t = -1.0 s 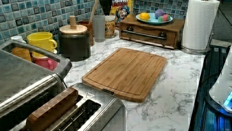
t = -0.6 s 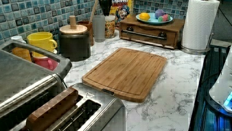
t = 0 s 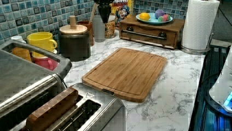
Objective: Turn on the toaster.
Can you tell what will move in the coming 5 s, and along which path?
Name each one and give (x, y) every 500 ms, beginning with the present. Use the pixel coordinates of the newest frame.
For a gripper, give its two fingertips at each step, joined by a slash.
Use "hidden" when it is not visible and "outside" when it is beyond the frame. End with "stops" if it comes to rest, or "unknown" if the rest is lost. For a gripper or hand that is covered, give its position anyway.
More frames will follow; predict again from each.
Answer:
brown wooden block: (53, 112) (53, 112) (53, 112) (53, 112) (53, 112) (53, 112) (53, 112) (53, 112) (53, 112) (54, 117) (54, 119)
black robot gripper: (105, 23)/(106, 22) (99, 28)/(100, 27) (97, 34)/(98, 33) (104, 50)/(105, 49) (115, 68)/(116, 67) (113, 81)/(114, 79) (110, 86)/(111, 84) (107, 91)/(108, 89) (104, 95)/(105, 94) (104, 101)/(105, 99) (104, 103)/(105, 102)

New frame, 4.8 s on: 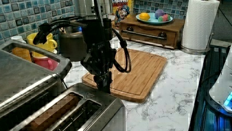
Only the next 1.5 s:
brown wooden block: (54, 117) (54, 121) stops
black robot gripper: (104, 101)/(105, 100) (104, 107)/(105, 105) (103, 109)/(104, 108) (103, 110)/(104, 108)

